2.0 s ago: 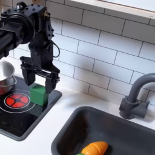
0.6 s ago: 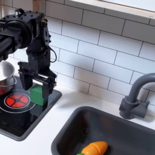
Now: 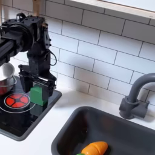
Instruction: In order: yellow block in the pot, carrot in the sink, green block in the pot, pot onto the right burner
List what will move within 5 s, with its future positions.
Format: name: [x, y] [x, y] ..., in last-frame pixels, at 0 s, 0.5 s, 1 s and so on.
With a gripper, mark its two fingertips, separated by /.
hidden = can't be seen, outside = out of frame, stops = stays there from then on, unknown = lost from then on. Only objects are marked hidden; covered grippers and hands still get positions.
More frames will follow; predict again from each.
green block: [39, 95] [39, 95] [39, 95] [39, 95] [38, 95] [38, 95] [38, 94] [38, 89] [39, 85] [26, 80] [16, 74]
gripper: [30, 89]/[46, 95] [30, 92]/[46, 98] [31, 94]/[46, 100] [31, 93]/[46, 100] [30, 96]/[45, 102] [32, 97]/[44, 102] [33, 97]/[44, 102] [34, 94]/[45, 98] [34, 87]/[46, 92] [26, 83]/[38, 87] [13, 76]/[25, 81]

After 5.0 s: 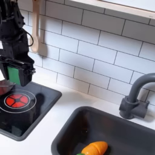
green block: [16, 74] [10, 68] [5, 67] [2, 66] [1, 67] [1, 68] [0, 70] [0, 70] [0, 71] [0, 73] [1, 73]
gripper: [13, 76]/[25, 81] [7, 69]/[20, 74] [2, 69]/[14, 72] outside/[10, 71] outside/[9, 71] outside/[8, 71] outside/[4, 71] outside/[5, 71] outside/[5, 73] outside/[5, 74] outside/[6, 72]

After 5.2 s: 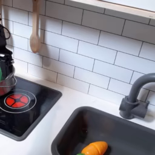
gripper: outside/[7, 72] outside/[7, 71] outside/[8, 65] outside/[8, 65] outside/[10, 67] outside/[15, 64] [3, 63]/[16, 66] [11, 67]/[13, 67] [11, 69]/[11, 69] [5, 66]/[5, 66] [3, 65]/[3, 65]

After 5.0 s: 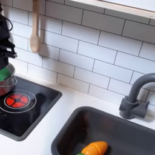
green block: [3, 72] [3, 73] [2, 74] [2, 80] [2, 80] [2, 80] [2, 80] [2, 80] [2, 80] [3, 81] [3, 82]
gripper: [3, 65]/[3, 65] outside outside outside [5, 74]/[6, 74] [5, 74]/[16, 77] [4, 73]/[16, 76] [4, 75]/[15, 78] [6, 76]/[14, 78] [11, 77]/[12, 77] [12, 77]/[12, 78]

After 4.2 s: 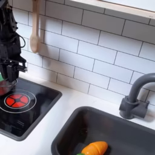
green block: [2, 79] [3, 81] [4, 83] [5, 85] [13, 89] [21, 92] [25, 93] [28, 94] stops
steel pot: [4, 78] [5, 79] [5, 81] [6, 82] [10, 85] [15, 87] [18, 89] [20, 90] stops
yellow pentagonal block: hidden hidden hidden [1, 78] [5, 83] [10, 85] [13, 87] [16, 87] stops
gripper: [8, 76]/[13, 77] [11, 77]/[12, 77] [12, 79]/[12, 79] [17, 83]/[17, 83] [25, 87]/[25, 87] [32, 90]/[33, 90] [37, 92]/[38, 92] [37, 92]/[40, 93] [32, 78]/[46, 85] [20, 83]/[28, 87] [11, 92]/[11, 92]

